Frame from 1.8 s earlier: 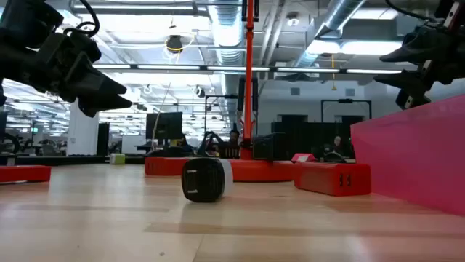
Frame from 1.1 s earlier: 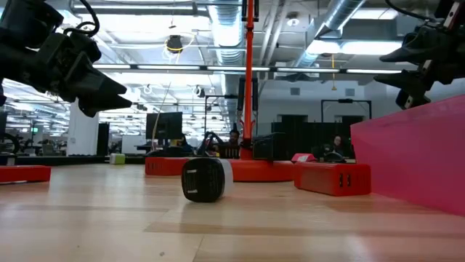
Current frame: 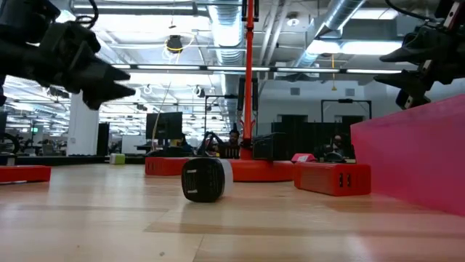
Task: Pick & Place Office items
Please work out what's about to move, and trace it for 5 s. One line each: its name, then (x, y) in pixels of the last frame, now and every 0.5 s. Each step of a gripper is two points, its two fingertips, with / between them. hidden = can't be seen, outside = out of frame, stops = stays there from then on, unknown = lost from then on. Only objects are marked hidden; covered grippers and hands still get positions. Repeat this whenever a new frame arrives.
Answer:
robot's left gripper: (136, 92)/(131, 78) (141, 56)/(138, 33) (140, 45)/(135, 20) (140, 61)/(140, 38) (143, 13)/outside (154, 7)/outside (147, 52)/(159, 40) (179, 8)/outside stops
robot's right gripper: (381, 61)/(376, 78) (381, 61)/(376, 78) (372, 60)/(368, 76) (364, 31)/(361, 45) outside outside (376, 50)/(391, 54) (377, 114)/(393, 118) (358, 151)/(369, 149) (347, 169)/(360, 167) (346, 170)/(358, 169)

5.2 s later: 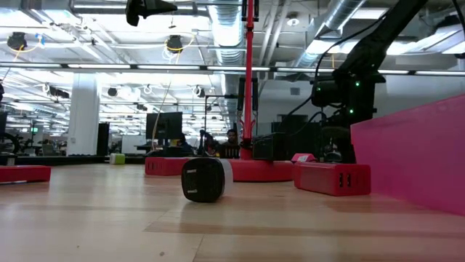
small blue item: hidden (339, 153) (270, 98) (249, 121) hidden hidden hidden hidden hidden hidden hidden
robot's left gripper: (179, 8)/outside (175, 12)/outside (161, 21)/(173, 3) (163, 20)/(175, 1) (165, 24)/(177, 5) (164, 28)/(177, 10) (164, 35)/(176, 19) (166, 34)/(177, 18) (164, 39)/(176, 24) stops
robot's right gripper: (347, 170)/(357, 169) (319, 145)/(328, 150) (258, 89)/(264, 101) (240, 114)/(247, 123) (238, 118)/(246, 128) (249, 107)/(261, 117) (301, 67)/(308, 78) (356, 118)/(359, 126) (367, 132)/(371, 138) (383, 148)/(384, 151) (392, 154)/(389, 159)

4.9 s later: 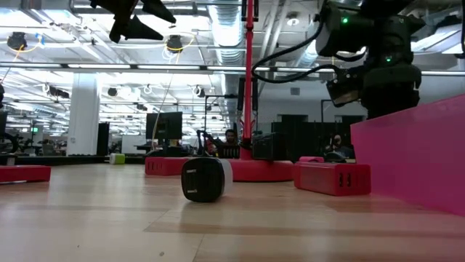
small black item: hidden hidden hidden hidden hidden hidden (328, 163) (328, 162) (315, 143) (267, 101) (251, 119)
robot's left gripper: (164, 39)/(176, 23) (165, 36)/(177, 20) (167, 31)/(178, 14) (166, 32)/(178, 15) (166, 32)/(178, 15) (166, 31)/(178, 15) (167, 31)/(178, 14) stops
robot's right gripper: (390, 154)/(388, 158) (401, 170)/(398, 173) (347, 166)/(358, 169) (353, 144)/(343, 147) (333, 163)/(332, 162) (328, 163)/(329, 162) (342, 173)/(340, 171) (337, 172)/(337, 171) (303, 138)/(304, 140) (264, 103)/(266, 106) (237, 125)/(239, 128)

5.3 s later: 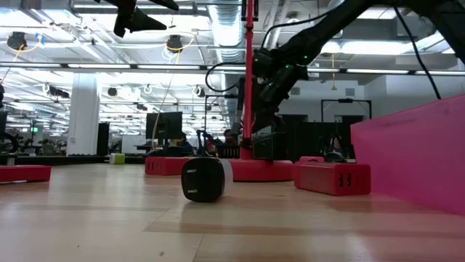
slim red power bank: (22, 174) (22, 174) (22, 174) (22, 174) (22, 174) (22, 174) (22, 174) (23, 174) (35, 173) (62, 165) (88, 149)
robot's left gripper: (168, 28)/(179, 11) (168, 29)/(179, 11) (168, 28)/(179, 11) (169, 34)/(179, 16) (144, 57)/(146, 31) (43, 76)/(40, 38) outside/(23, 117) outside/(19, 161) (3, 177)/(42, 175) (15, 177)/(50, 176) (34, 176)/(56, 175)
robot's right gripper: (243, 130)/(245, 132) (249, 136)/(252, 138) (247, 135)/(250, 137) (250, 128)/(258, 134) (272, 86)/(280, 93) (290, 51)/(298, 60) (315, 8)/(322, 20) outside/(343, 4) outside outside outside

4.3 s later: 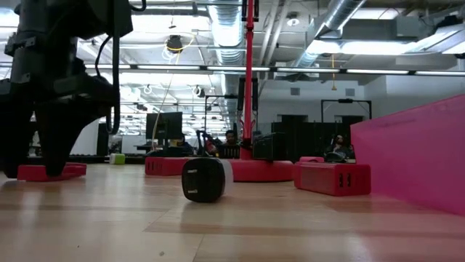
slim red power bank: (52, 172) (77, 156) (103, 140) (129, 124) (189, 122) (237, 122) (233, 126) hidden hidden hidden hidden
robot's left gripper: (12, 178)/(50, 176) (27, 177)/(54, 175) (36, 175)/(57, 174) (124, 128)/(141, 119) (204, 117)/(213, 107) (237, 126)/(245, 117) (230, 129)/(239, 121) (215, 119)/(228, 107) (140, 87)/(145, 66) outside outside

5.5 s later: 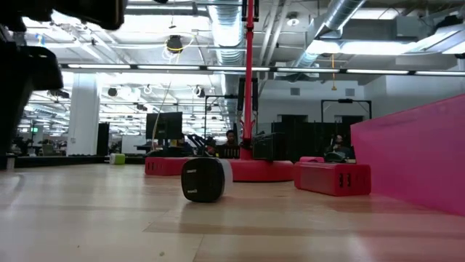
thick red power bank: hidden hidden hidden hidden hidden (76, 169) (87, 168) (87, 168) (86, 168) (85, 168) (95, 170)
robot's left gripper: outside outside outside outside (24, 219)/(27, 217) (138, 121)/(148, 118) (97, 125)/(111, 114) (81, 163)/(105, 151) (99, 181)/(118, 175) (121, 176)/(126, 175) (140, 139)/(155, 130)

